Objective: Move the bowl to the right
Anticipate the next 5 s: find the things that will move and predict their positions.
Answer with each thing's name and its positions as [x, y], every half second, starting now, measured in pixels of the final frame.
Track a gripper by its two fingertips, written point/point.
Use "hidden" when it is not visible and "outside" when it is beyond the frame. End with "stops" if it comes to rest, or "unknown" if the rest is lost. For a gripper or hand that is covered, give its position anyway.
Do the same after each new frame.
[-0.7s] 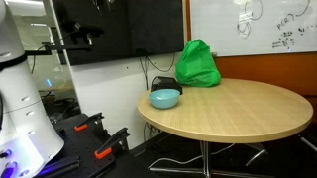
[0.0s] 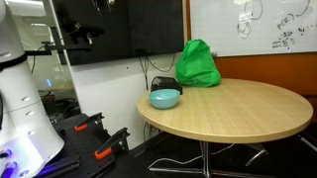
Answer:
light blue bowl: [164, 98] [164, 98] [164, 98] [164, 98] [165, 98] [166, 98] [169, 97] [182, 96] [193, 99] [196, 102] [197, 106]
white marker: [159, 98] [159, 98] [159, 98] [159, 98] [159, 98] [159, 98] hidden [187, 96] [195, 99] [196, 103] [195, 106]
gripper: [115, 12]/[105, 17] [129, 49]/[117, 51] [146, 73]/[135, 77] [154, 86]/[142, 89] [154, 98]/[146, 100] [151, 99]/[150, 99] [155, 98]/[155, 98] [170, 93]/[169, 93] [181, 94]/[180, 94] [184, 99]/[184, 99] [187, 101]/[184, 100]

